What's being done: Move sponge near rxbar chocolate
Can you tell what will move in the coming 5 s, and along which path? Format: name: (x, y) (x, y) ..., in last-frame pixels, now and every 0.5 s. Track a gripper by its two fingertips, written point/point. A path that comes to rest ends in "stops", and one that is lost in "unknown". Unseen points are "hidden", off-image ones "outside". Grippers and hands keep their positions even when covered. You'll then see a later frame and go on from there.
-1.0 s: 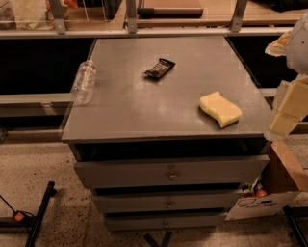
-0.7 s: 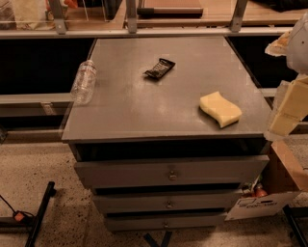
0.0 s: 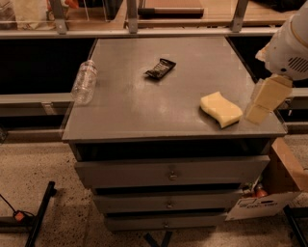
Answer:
yellow sponge: (220, 110) (220, 110) (220, 110) (219, 109) (216, 107) (214, 103) (213, 100) (205, 85) (196, 70) (190, 65) (188, 64)
robot gripper: (244, 125)/(256, 56) (233, 125)/(245, 71) (222, 125)/(234, 86) (214, 124)/(225, 97) (213, 121)/(221, 100) (213, 117)/(220, 98) (213, 113)/(219, 96) (204, 97)/(210, 82) (194, 82)/(201, 67) (188, 75)/(194, 61) (185, 75)/(191, 61)

